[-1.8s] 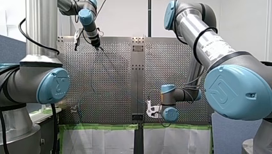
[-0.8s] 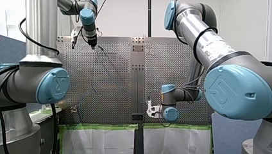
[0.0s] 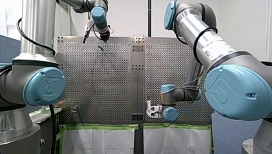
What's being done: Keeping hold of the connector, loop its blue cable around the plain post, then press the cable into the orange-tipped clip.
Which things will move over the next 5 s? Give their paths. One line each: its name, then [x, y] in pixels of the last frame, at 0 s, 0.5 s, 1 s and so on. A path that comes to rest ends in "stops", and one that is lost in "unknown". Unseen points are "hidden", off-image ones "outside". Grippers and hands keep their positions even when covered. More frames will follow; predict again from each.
robot's left gripper: [107, 39] [116, 49] [113, 57] [105, 56] [105, 60] [107, 66] [111, 74] [116, 85] [119, 86] [122, 87] [123, 91]

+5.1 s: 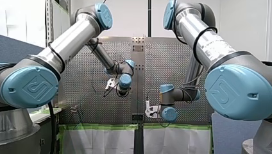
blue cable: [110, 83] [110, 84] [110, 85] [110, 86] [110, 86] [110, 86] [110, 87] [111, 88] [112, 89] stops
robot's left gripper: [123, 93] [129, 106] [135, 106] [140, 107] [140, 108] [140, 107] [138, 107] [138, 106] [139, 106] [140, 105] [141, 105]
robot's right gripper: [159, 109] [159, 109] [159, 108] [159, 109] [160, 108] [160, 108] [160, 107] [160, 112] [162, 113] [162, 110] [165, 109]

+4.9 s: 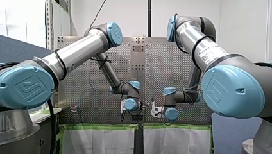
blue cable: [113, 89] [114, 89] [115, 90] [116, 90] [117, 91] [118, 91] stops
robot's left gripper: [141, 106] [142, 102] [140, 100] [139, 104] [138, 105] [139, 104] [139, 106] [140, 102] [144, 104] [144, 104] [144, 102]
robot's right gripper: [165, 109] [167, 107] [168, 103] [169, 101] [170, 102] [171, 102] stops

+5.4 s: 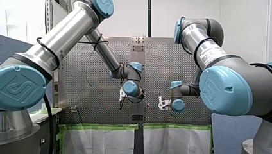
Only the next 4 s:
robot's left gripper: [142, 94] [138, 90] [134, 85] stops

